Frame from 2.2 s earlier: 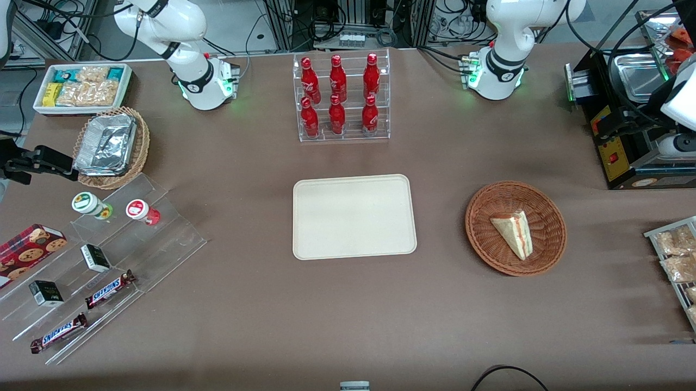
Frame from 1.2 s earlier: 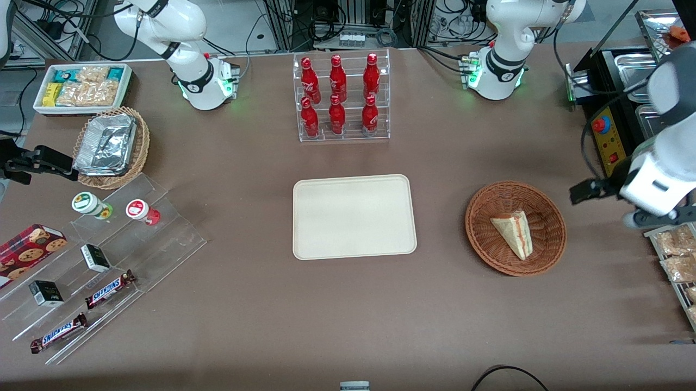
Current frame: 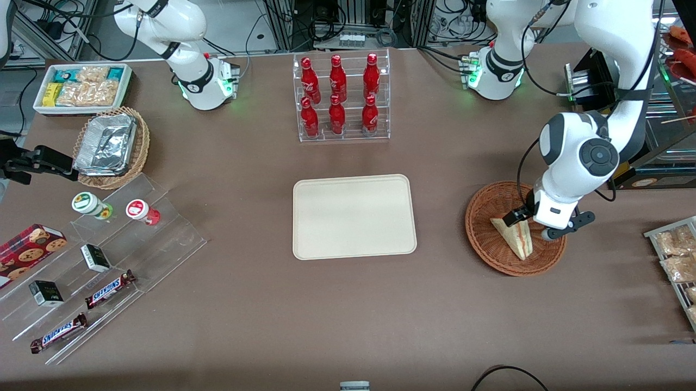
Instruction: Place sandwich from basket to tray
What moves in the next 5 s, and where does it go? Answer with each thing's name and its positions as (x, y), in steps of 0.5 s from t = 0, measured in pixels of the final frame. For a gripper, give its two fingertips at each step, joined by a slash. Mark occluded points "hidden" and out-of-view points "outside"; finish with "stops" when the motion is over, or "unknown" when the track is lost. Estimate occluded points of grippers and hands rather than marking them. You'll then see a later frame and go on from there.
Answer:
wrapped triangular sandwich: (514, 232) (514, 232) (514, 232) (517, 233) (532, 226) (503, 216) (440, 208) (395, 207) (371, 209) (360, 210) (357, 211)
gripper: (509, 224)/(535, 211) (504, 225)/(530, 213) (507, 226)/(524, 217) (513, 225)/(520, 221) (533, 214)/(538, 212) (502, 200)/(509, 198) (436, 189)/(442, 188) (391, 188)/(397, 188) (363, 195)/(368, 194) (356, 196)/(361, 195) (355, 200)/(359, 200)

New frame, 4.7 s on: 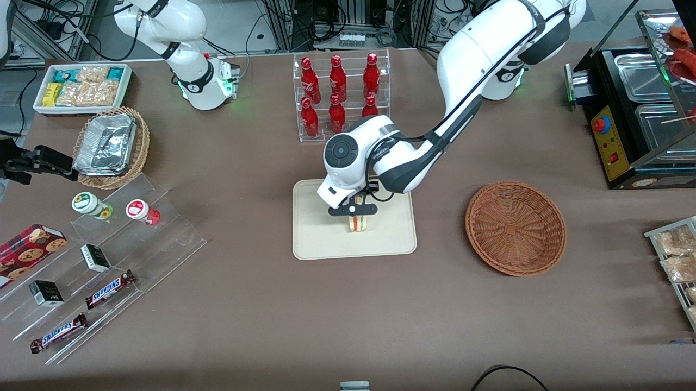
gripper: (355, 196)/(360, 196) (355, 200)/(360, 200) (345, 203)/(366, 201) (348, 201)/(380, 195) (380, 199)/(415, 187) (438, 195)/(476, 180) (499, 188)/(541, 173) (571, 168)/(617, 157) (579, 164)/(623, 157) (583, 142)/(626, 136) (572, 137)/(616, 133)

